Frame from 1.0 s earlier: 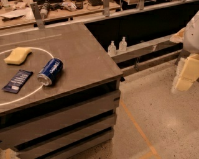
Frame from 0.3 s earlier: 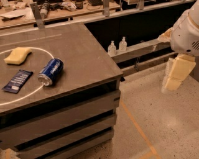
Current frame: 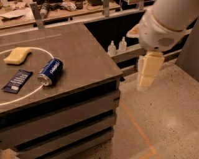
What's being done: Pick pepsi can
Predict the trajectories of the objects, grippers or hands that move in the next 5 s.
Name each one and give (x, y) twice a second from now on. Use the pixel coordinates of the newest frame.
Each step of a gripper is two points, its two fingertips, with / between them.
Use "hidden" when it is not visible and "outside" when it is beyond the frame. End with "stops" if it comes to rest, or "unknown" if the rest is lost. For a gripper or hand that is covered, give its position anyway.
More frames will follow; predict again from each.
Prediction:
robot gripper: (127, 35)/(142, 90) (73, 35)/(101, 83) (36, 44)/(72, 81) (36, 44)/(73, 80) (35, 45)/(76, 74) (37, 48)/(78, 69) (36, 53)/(77, 68) (37, 60)/(74, 72) (43, 69)/(72, 76) (47, 68)/(67, 76) (44, 68)/(61, 75)

